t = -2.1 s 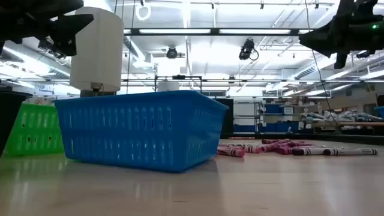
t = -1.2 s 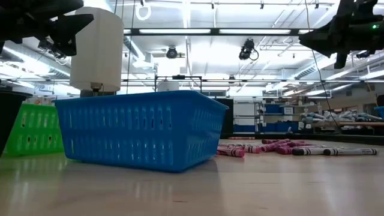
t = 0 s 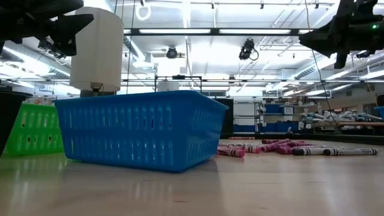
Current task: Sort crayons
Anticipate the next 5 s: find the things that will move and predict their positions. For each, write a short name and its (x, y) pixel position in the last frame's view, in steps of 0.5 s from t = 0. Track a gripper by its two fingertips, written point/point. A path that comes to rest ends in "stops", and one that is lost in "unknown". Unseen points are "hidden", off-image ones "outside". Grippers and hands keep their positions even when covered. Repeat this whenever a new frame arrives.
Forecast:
robot's left gripper: (93, 15)/(83, 2) (96, 13)/(88, 1) (109, 30)/(109, 23) (133, 51)/(136, 45) (147, 73)/(150, 71) (151, 90)/(154, 90) (151, 93)/(154, 93) stops
robot's right gripper: (299, 38)/(300, 41) (299, 38)/(300, 41) (305, 21)/(305, 24) (277, 35)/(279, 37) (254, 70)/(256, 71) (242, 111)/(244, 111) (236, 130)/(239, 129) (235, 137)/(238, 135) (238, 140)/(240, 139) (240, 130)/(242, 129) (248, 140)/(250, 139)

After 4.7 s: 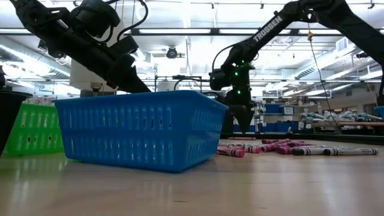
red crayon: (242, 139) (242, 139) (243, 138) (235, 132) (230, 112) (240, 81) (273, 63) (329, 59) (368, 61) hidden hidden
robot's left gripper: (150, 95)/(153, 95) (150, 95)/(153, 94) (150, 96)/(152, 95) (149, 98)/(151, 98) (148, 98)/(151, 97) (151, 93)/(153, 91) (155, 86)/(157, 83) (158, 81)/(160, 78) (158, 80)/(161, 78) (159, 76)/(162, 75) (159, 77)/(162, 74)
robot's right gripper: (244, 133)/(246, 132) (250, 142)/(251, 142) (251, 140)/(251, 140) (242, 133)/(242, 133) (235, 113)/(235, 113) (244, 79)/(244, 79) (295, 64)/(294, 64) (340, 58)/(340, 58) outside outside outside

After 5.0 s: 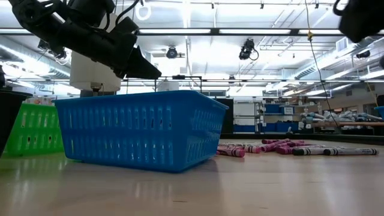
robot's left gripper: (159, 77)/(162, 74) (158, 80)/(160, 76) (153, 80)/(154, 74) (152, 81)/(152, 74) (151, 84)/(151, 77) (147, 88)/(147, 82) (122, 92)/(126, 87) (155, 108)/(159, 105) (189, 123)/(190, 122) (207, 133)/(202, 135) (215, 136)/(206, 140)
robot's right gripper: outside outside (298, 107)/(294, 108) (246, 121)/(243, 121) (243, 113)/(241, 113) (232, 106)/(230, 106) (202, 97)/(201, 97) (219, 104)/(218, 103) (240, 116)/(239, 115) (246, 109)/(245, 108) (246, 107)/(245, 106)

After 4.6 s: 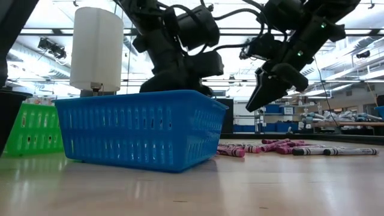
blue plastic basket: (141, 130) (138, 130) (135, 131) stops
robot's left gripper: (208, 137)/(201, 139) (216, 140)/(207, 144) (213, 141)/(207, 144) (211, 134)/(209, 136) (208, 145)/(207, 146) (193, 149)/(192, 149) (184, 129)/(184, 130) (137, 82)/(138, 81) (78, 74)/(79, 74) (54, 107)/(58, 108) (120, 79)/(128, 76)
robot's right gripper: (248, 110)/(247, 109) (246, 107)/(245, 107) (245, 107)/(245, 106) (246, 107)/(245, 106) (244, 106)/(244, 105) (245, 106)/(244, 105) (245, 106)/(244, 105) (241, 103)/(240, 102) (249, 110)/(246, 109) stops

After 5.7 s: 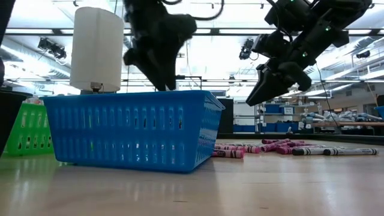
robot's left gripper: (167, 94)/(175, 92) (211, 100)/(219, 100) (232, 100)/(242, 98) (252, 98)/(262, 96) (246, 119)/(256, 120) (234, 126)/(243, 128) (225, 132)/(234, 134) (222, 140)/(231, 142) (216, 147)/(222, 149) (214, 149)/(214, 149) (184, 109)/(184, 109)
robot's right gripper: (249, 104)/(248, 103) (252, 102)/(251, 100) (253, 101)/(252, 100) (258, 101)/(257, 100) (264, 106)/(263, 105) stops

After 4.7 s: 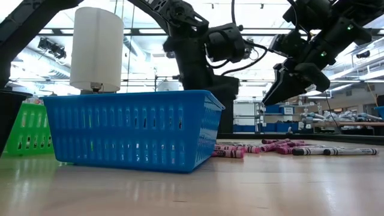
black crayon: hidden hidden (103, 52) (79, 86) hidden hidden hidden hidden hidden hidden hidden
robot's left gripper: (209, 143)/(209, 143) (152, 81)/(152, 81) (96, 51)/(96, 51) (71, 87)/(71, 87) (62, 109)/(62, 109) (63, 106)/(67, 105) (122, 83)/(128, 80) (174, 100)/(180, 98) (205, 121)/(211, 120) (222, 129)/(226, 130) (241, 129)/(248, 130)
robot's right gripper: (265, 104)/(264, 103) (264, 104)/(263, 102) (263, 103)/(262, 102) (261, 100)/(260, 99) (260, 100)/(259, 99) (260, 100)/(259, 99) (259, 99)/(258, 98) (259, 98)/(257, 97) (260, 100)/(259, 99) (261, 100)/(260, 99) (263, 103)/(262, 102)

